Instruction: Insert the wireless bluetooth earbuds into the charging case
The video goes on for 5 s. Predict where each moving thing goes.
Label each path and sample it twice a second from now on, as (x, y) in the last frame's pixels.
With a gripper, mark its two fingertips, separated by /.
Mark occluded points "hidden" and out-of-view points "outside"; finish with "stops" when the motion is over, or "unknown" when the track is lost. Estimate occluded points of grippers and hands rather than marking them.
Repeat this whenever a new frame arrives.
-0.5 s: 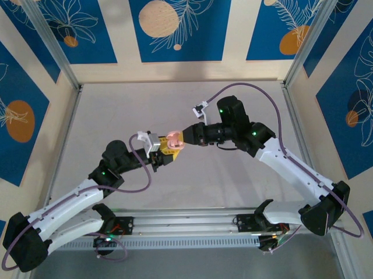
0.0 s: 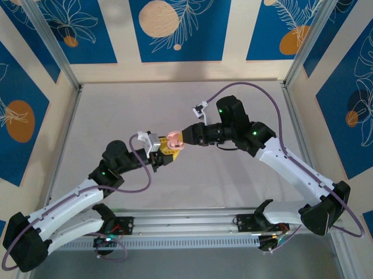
pink charging case: (175, 141) (175, 141) (175, 141) (175, 141) (175, 140) (174, 140) (178, 143) (182, 146) stops
pink earbud: (178, 140) (179, 140) (179, 140) (179, 141) (178, 141) (177, 142) (181, 145) (186, 148) (190, 151) (190, 151) hidden
robot's left gripper: (175, 143)/(178, 149) (175, 143)/(178, 149) (175, 142)/(178, 149) (175, 142)/(178, 148) (175, 142)/(178, 148) (175, 142)/(178, 148) (175, 142)/(178, 148) (181, 146)/(183, 153) (186, 149)/(188, 156) (185, 149)/(187, 155) (183, 145)/(185, 152)
robot's right gripper: (179, 138)/(183, 138) (178, 138)/(184, 138) (181, 138)/(185, 138) (182, 139)/(185, 139) (179, 138)/(182, 138) (178, 137)/(181, 138) (195, 134)/(200, 134) (208, 127)/(213, 131) (195, 126)/(202, 132) (185, 133)/(193, 137) (186, 140)/(193, 143)

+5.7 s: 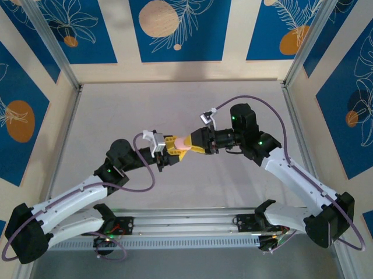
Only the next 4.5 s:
pink charging case: (183, 144) (182, 144) (195, 139) (198, 152) (192, 159) stops
robot's left gripper: (183, 142)/(185, 149) (183, 142)/(185, 150) (176, 137)/(184, 152) (161, 129)/(175, 139) (152, 131)/(169, 138) (150, 130)/(167, 137) (150, 131)/(168, 138) (123, 128)/(145, 130) (110, 136)/(131, 136) (112, 139)/(132, 140)
robot's right gripper: (184, 143)/(187, 147) (183, 144)/(184, 146) (196, 137)/(198, 140) (200, 149)/(203, 153) (190, 157)/(193, 160) (190, 157)/(194, 160) (198, 156)/(207, 162) (233, 129)/(252, 132) (231, 132)/(248, 130) (236, 129)/(255, 128)

